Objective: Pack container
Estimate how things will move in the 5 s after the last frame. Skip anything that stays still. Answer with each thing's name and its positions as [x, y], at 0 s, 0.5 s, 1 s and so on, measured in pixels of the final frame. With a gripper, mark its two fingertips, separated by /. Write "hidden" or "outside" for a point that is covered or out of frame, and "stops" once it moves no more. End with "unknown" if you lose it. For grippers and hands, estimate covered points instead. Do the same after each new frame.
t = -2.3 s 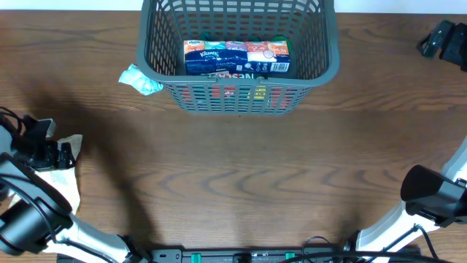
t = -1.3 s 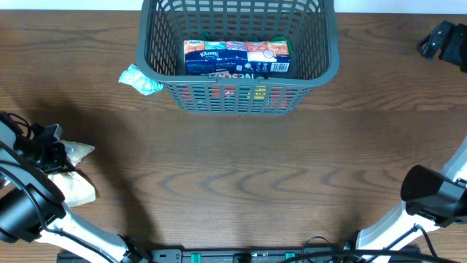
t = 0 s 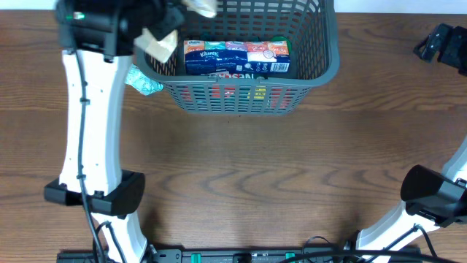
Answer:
beige paper pouch: [176, 26] [210, 32] [208, 36] stops
small teal packet: [142, 80] [142, 80] [142, 80] [142, 80] [142, 80] [142, 80] [142, 80] [142, 81] [144, 82] [132, 82] [119, 82]
robot's left gripper: outside/[176, 1] [209, 15]/[212, 23] [204, 2]/[218, 39] outside [48, 37]/[86, 11] [98, 59]/[126, 37] [115, 72]/[140, 50] [130, 81]/[153, 59] [137, 97]/[160, 77] [145, 88]/[152, 82] [129, 89]/[131, 87]
robot's right gripper: [422, 51]/[464, 68] [420, 54]/[463, 72] [420, 55]/[462, 73] [420, 55]/[462, 73] [417, 54]/[459, 72] [417, 54]/[458, 71] [417, 53]/[458, 71] [417, 53]/[458, 70] [415, 56]/[457, 74] stops

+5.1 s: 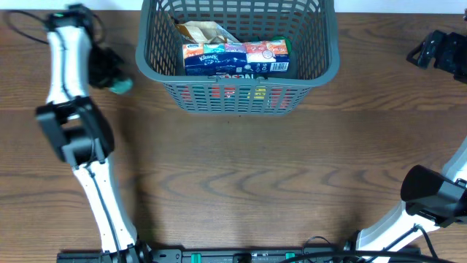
small teal packet: [117, 82] [101, 32] [202, 8] [272, 13] [263, 28] [261, 30] stops
robot's left gripper: [117, 85]/[118, 83] [86, 29]/[89, 29] [193, 12]/[194, 16] [253, 15]/[253, 18] [254, 33]/[253, 39] [246, 15]/[253, 52] [133, 21]/[176, 45] [103, 48]/[154, 68] [116, 103]/[160, 120] [106, 148]/[153, 161] [108, 157]/[154, 169]
robot's right gripper: [415, 58]/[456, 74] [416, 54]/[458, 70] [416, 54]/[458, 70] [415, 57]/[457, 74] [414, 59]/[455, 75] [418, 46]/[460, 60] [338, 1]/outside [356, 30]/[404, 37] [354, 60]/[406, 68] [330, 121]/[375, 126] [332, 147]/[376, 152]

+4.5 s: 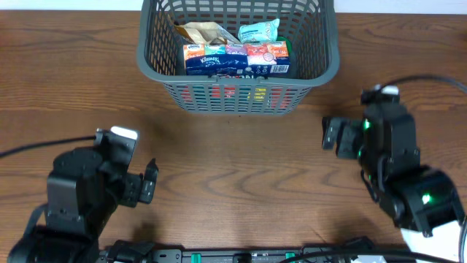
robot's left gripper: [106, 148]/[153, 161] [108, 157]/[154, 169] [108, 157]/[154, 169] [108, 157]/[154, 169] [108, 157]/[154, 169] [108, 157]/[154, 169] [108, 157]/[154, 169] [109, 165]/[154, 176] [121, 152]/[163, 159] [122, 141]/[163, 147] [119, 145]/[159, 151]
robot's right gripper: [330, 121]/[375, 126] [332, 147]/[376, 152] [332, 147]/[376, 152] [337, 150]/[378, 151] [324, 144]/[364, 140] [321, 149]/[360, 144] stops

